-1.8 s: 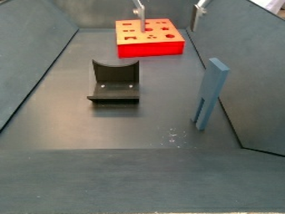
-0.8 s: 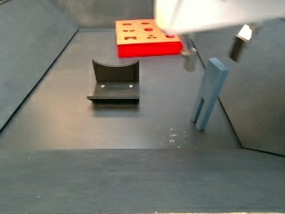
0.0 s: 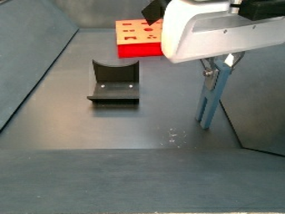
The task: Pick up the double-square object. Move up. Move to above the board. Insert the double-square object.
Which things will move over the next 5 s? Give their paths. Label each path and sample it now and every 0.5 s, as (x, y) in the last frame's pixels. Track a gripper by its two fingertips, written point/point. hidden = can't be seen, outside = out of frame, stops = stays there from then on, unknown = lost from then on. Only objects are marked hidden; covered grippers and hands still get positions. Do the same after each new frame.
blue double-square peg: (213, 94) (214, 94) (212, 94) (219, 78) (232, 64) (252, 36) (252, 11) (223, 2) (196, 1) hidden hidden
gripper: (202, 88)/(226, 82) (207, 87)/(224, 83) (205, 87)/(222, 83) (209, 71)/(228, 67) (225, 54)/(245, 50) (256, 18)/(279, 16) outside outside outside outside outside

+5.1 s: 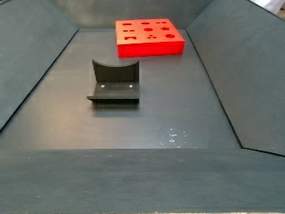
blue double-square peg: hidden hidden hidden hidden (134, 1) (132, 2) (130, 2) (126, 4) (124, 6) (126, 8) (128, 10)

